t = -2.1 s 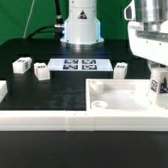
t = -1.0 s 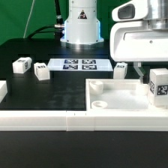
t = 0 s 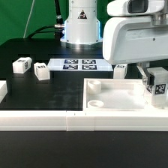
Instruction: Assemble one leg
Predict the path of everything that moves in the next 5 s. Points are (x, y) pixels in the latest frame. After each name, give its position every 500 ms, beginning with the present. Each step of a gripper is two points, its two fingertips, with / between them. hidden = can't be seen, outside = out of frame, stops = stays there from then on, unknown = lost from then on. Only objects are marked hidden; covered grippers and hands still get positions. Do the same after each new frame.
white table leg with tags: (157, 87) (158, 87) (158, 88) (159, 88) (161, 89) (161, 89) (161, 89) (161, 89) (161, 89) (160, 89) (158, 89)
robot gripper: (152, 85)/(165, 80) (149, 84)/(166, 83) (146, 82)/(166, 86) (149, 79)/(161, 86) (148, 78)/(166, 90) (143, 79)/(166, 87) (144, 82)/(166, 85) (145, 84)/(166, 83) (148, 85)/(166, 83) (150, 84)/(166, 84) (149, 83)/(166, 88)

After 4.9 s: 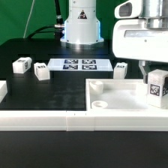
robot gripper: (148, 83)/(166, 87) (153, 82)/(163, 88) (153, 81)/(166, 90) (150, 82)/(166, 89) (146, 83)/(166, 85) (142, 85)/(166, 82) (149, 85)/(166, 83) (149, 85)/(166, 85) (148, 84)/(166, 87) (153, 82)/(165, 88) (157, 82)/(163, 89)

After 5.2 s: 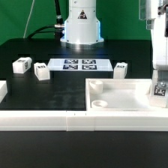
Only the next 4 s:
robot gripper: (159, 82)/(162, 89) (154, 81)/(166, 91) (145, 82)/(166, 88) (142, 84)/(166, 86) (145, 84)/(166, 86) (148, 84)/(166, 87) (149, 83)/(166, 88) (153, 82)/(162, 89) (156, 83)/(156, 90)

